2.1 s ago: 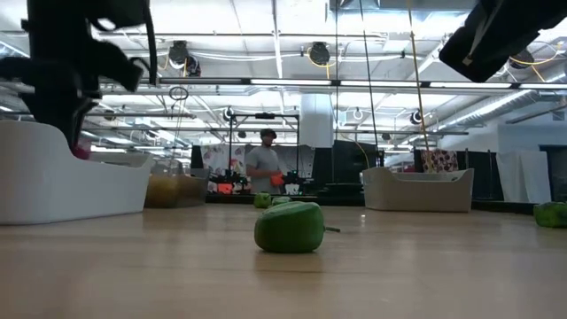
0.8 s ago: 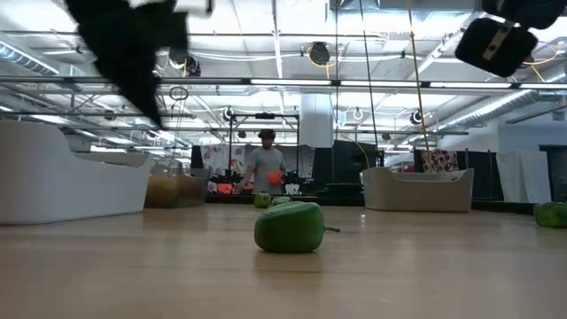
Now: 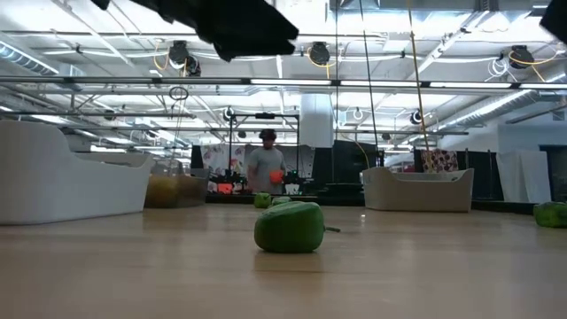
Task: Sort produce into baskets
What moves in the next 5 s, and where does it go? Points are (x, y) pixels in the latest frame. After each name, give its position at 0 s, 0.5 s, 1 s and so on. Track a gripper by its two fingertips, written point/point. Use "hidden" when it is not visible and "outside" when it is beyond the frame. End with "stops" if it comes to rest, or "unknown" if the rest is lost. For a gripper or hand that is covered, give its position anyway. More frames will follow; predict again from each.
red fruit: hidden hidden hidden hidden hidden hidden (415, 86) (280, 22) hidden hidden hidden
robot's left gripper: (294, 49)/(297, 34) (298, 53)/(302, 39) (300, 55)/(303, 41) (300, 56)/(302, 42) (299, 56)/(302, 42) (291, 72)/(292, 62) (198, 98)/(200, 93) (160, 104)/(167, 104) (134, 121)/(140, 127) (121, 126)/(128, 133) (123, 126)/(130, 133)
robot's right gripper: outside outside outside outside outside outside (508, 139)/(479, 141) (195, 22)/(198, 32) (103, 71)/(115, 80) (49, 129)/(73, 135) (85, 147)/(116, 150)

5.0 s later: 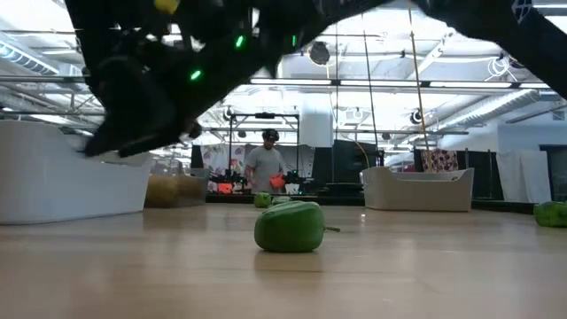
green pepper: (552, 214) (552, 214) (552, 214) (552, 214) (552, 214) (550, 212) (532, 199) hidden hidden hidden hidden
robot's left gripper: (123, 126)/(130, 133) (151, 125)/(158, 128) (234, 107)/(235, 100) (284, 165)/(288, 163) (286, 167)/(290, 164) (285, 167)/(289, 165) (281, 172)/(284, 169) (272, 131)/(274, 117) (263, 117)/(275, 111) (260, 116)/(272, 113) (245, 129)/(255, 131)
robot's right gripper: (85, 147)/(116, 150) (317, 132)/(305, 138) (484, 143)/(456, 149) (524, 180)/(518, 183) (534, 208)/(558, 208) (550, 224)/outside (544, 216)/(548, 217) (436, 138)/(440, 139) (410, 139)/(413, 139) (411, 165)/(417, 163) (407, 171)/(418, 169)

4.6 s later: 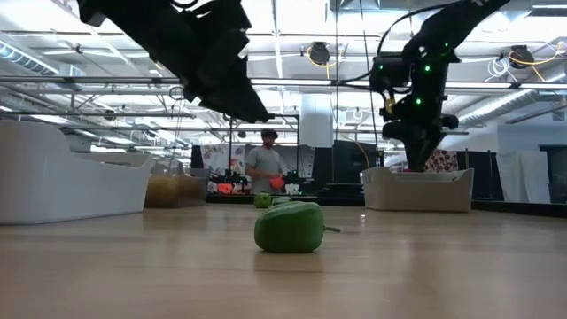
green pepper: (282, 206) (282, 206) (282, 206) (282, 206) (282, 206) (279, 206) (282, 202) (324, 177) (370, 145) (400, 161) hidden
robot's left gripper: (257, 119)/(268, 117) (244, 128)/(254, 131) (212, 131)/(222, 139) (207, 100)/(218, 105) stops
robot's right gripper: (411, 170)/(418, 167) (402, 167)/(413, 166) (340, 126)/(348, 133) (298, 150)/(288, 145) (295, 196)/(280, 185) (276, 213)/(260, 201) (279, 220)/(269, 214) (337, 176)/(332, 176) (371, 144)/(371, 145) (398, 165)/(401, 165) (395, 165)/(401, 165)

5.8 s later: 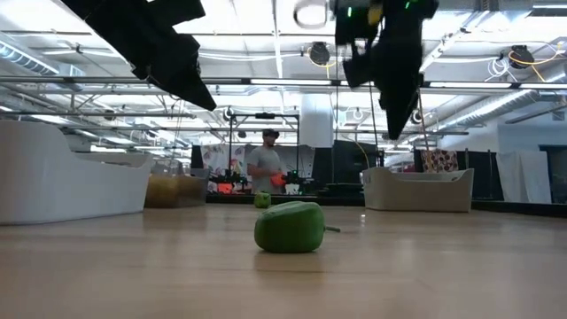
green pepper: hidden hidden hidden hidden hidden hidden (415, 128) (410, 142) hidden hidden hidden
robot's left gripper: (205, 102)/(215, 106) (206, 101)/(216, 105) (218, 95)/(229, 97) (221, 97)/(232, 98) (221, 97)/(232, 98) (221, 98)/(232, 98) (221, 99)/(232, 99) (221, 100)/(231, 102) (214, 113)/(225, 118) stops
robot's right gripper: (391, 135)/(393, 142) (522, 102)/(511, 112) outside outside outside outside (406, 131)/(410, 132) (399, 148)/(404, 147) (388, 145)/(400, 144) (320, 129)/(332, 138) (263, 164)/(280, 169)

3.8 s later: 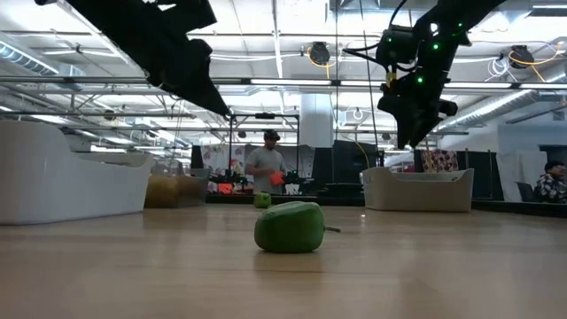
robot's right gripper: (399, 150)/(409, 148) (342, 122)/(352, 129) (282, 151)/(297, 159) (253, 190)/(271, 192) (255, 208)/(272, 208) (255, 207)/(263, 207) (258, 161)/(260, 162) (248, 175)/(264, 177) (253, 188)/(276, 189) (248, 196)/(268, 200) (247, 209)/(267, 213)

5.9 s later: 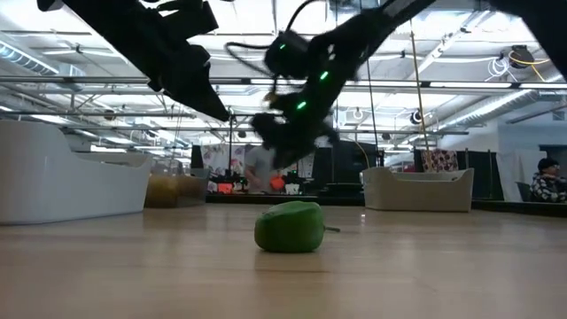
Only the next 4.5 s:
green pepper: (279, 162) (376, 130) (384, 134) hidden hidden hidden hidden hidden hidden hidden
green pepper with stem: (290, 227) (290, 227) (290, 227) (290, 227) (290, 227) (290, 227) (290, 227) (297, 212) (310, 188) (323, 164)
robot's left gripper: (219, 113)/(228, 117) (220, 112)/(230, 116) (222, 111)/(232, 114) (222, 111)/(232, 115) (222, 111)/(231, 115) (227, 110)/(236, 112) (262, 70)/(260, 57) (266, 59)/(264, 45) stops
robot's right gripper: (272, 169)/(278, 169) (375, 133)/(379, 132) (391, 139)/(395, 138) (394, 141)/(405, 137) (383, 129)/(390, 128) (365, 104)/(351, 114) (342, 103)/(310, 115) (289, 190)/(258, 178) (281, 265)/(261, 238) (296, 200)/(288, 195)

